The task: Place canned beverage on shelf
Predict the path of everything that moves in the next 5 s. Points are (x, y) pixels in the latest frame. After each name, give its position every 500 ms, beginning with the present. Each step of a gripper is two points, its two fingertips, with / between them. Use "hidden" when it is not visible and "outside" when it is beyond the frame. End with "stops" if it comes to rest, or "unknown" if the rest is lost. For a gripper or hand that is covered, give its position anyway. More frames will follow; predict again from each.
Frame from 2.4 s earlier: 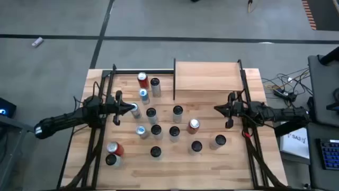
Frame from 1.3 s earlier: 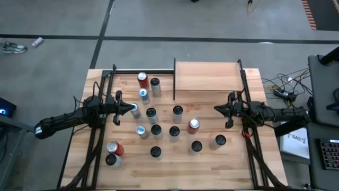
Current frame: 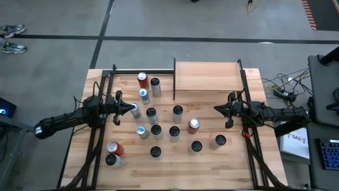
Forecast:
robot's left gripper: (135, 107)/(135, 107) (132, 104)/(132, 104) (123, 100)/(123, 100) (132, 97)/(132, 97) (136, 98)/(136, 98) (133, 93)/(133, 93) (132, 90)/(132, 90) stops
robot's right gripper: (212, 109)/(212, 109) (212, 109)/(212, 109) (214, 104)/(214, 104) (211, 101)/(211, 101) (199, 99)/(199, 99) (183, 100)/(183, 100) (174, 105)/(175, 105) (171, 106)/(171, 106) (171, 95)/(171, 95) (171, 97)/(171, 97) (171, 104)/(174, 94)

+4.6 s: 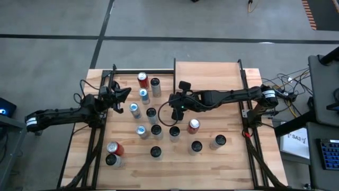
tall silver can with black lid: (177, 114) (177, 114) (177, 114) (177, 114) (177, 114) (177, 112) (175, 105) (182, 87) (189, 76) (190, 74) (190, 74)
robot's right gripper: (171, 98)/(171, 97) (173, 110)/(175, 100) (177, 116)/(179, 104) (177, 116)/(179, 105) (175, 116)/(177, 105) (174, 113)/(176, 106) (171, 107)/(174, 98) (179, 88)/(182, 80) (188, 73)/(192, 66) stops

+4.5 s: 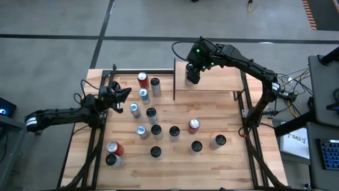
tall silver can with black lid: (190, 74) (190, 74) (190, 73) (190, 73) (190, 73) (188, 71) (186, 68) (185, 66) (185, 65) stops
robot's left gripper: (132, 89)/(132, 89) (132, 89)/(132, 89) (132, 89)/(132, 89) (132, 89)/(132, 89) (132, 89)/(132, 89) (132, 89)/(132, 89) (132, 89)/(132, 89) (132, 89)/(132, 89) (134, 85)/(134, 85) (148, 79)/(148, 79) (149, 80)/(149, 80)
robot's right gripper: (187, 73)/(191, 65) (186, 73)/(191, 63) (187, 65)/(193, 55) (196, 82)/(199, 74) (196, 80)/(196, 80) (190, 78)/(190, 77) (188, 73)/(188, 73) (186, 73)/(186, 73) (190, 76)/(190, 76) (187, 72)/(187, 72) (185, 68)/(185, 68)

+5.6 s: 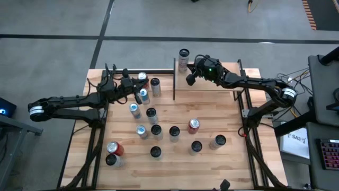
robot's left gripper: (149, 80)/(149, 80) (149, 80)/(149, 80) (149, 80)/(149, 80) (149, 80)/(149, 80) (149, 80)/(149, 80) (149, 80)/(149, 80) (149, 80)/(149, 80) (149, 80)/(149, 80) (149, 79)/(149, 79) (149, 81)/(149, 81) (153, 99)/(153, 99)
robot's right gripper: (187, 65)/(187, 64) (190, 63)/(190, 63) (187, 62)/(187, 62) (185, 64)/(185, 64) (183, 69)/(183, 69) (181, 65)/(182, 65) (181, 65)/(182, 65) (182, 63)/(182, 63) (182, 63)/(182, 63) (182, 66)/(182, 66) (183, 87)/(183, 87)

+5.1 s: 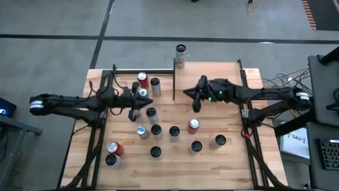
robot's left gripper: (153, 102)/(153, 102) (139, 101)/(139, 101) (139, 93)/(140, 93) (138, 88)/(142, 94) (140, 87)/(145, 95) (140, 87)/(145, 95) (140, 89)/(146, 97) (141, 92)/(145, 98) (139, 93)/(143, 98) (142, 92)/(145, 98) (148, 96)/(150, 103)
robot's right gripper: (183, 92)/(183, 92) (183, 105)/(184, 105) (184, 105)/(184, 105) (184, 106)/(184, 106) (184, 106)/(184, 106) (184, 106)/(184, 106) (184, 106)/(184, 106) (184, 105)/(184, 105) (184, 104)/(184, 104) (177, 102)/(177, 101) (161, 101)/(161, 101)

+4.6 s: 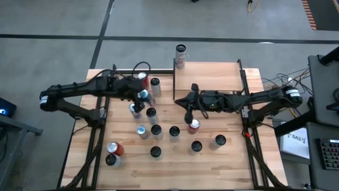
slim blue and silver can: (147, 98) (150, 101) (152, 101) (153, 101) (154, 100) (155, 99) (165, 92) (189, 81) (204, 75) stops
robot's left gripper: (144, 93)/(147, 100) (148, 96)/(150, 103) (147, 95)/(149, 103) (150, 95)/(152, 102) (151, 94)/(154, 103) (152, 91)/(154, 101) (147, 84)/(149, 98) (149, 88)/(152, 102) stops
robot's right gripper: (174, 101)/(174, 101) (159, 101)/(159, 101) (157, 102)/(159, 95) (154, 109)/(157, 95) (152, 103)/(155, 93) (153, 102)/(155, 94) (162, 93)/(165, 86) (187, 80)/(192, 75) (199, 75)/(205, 72) stops

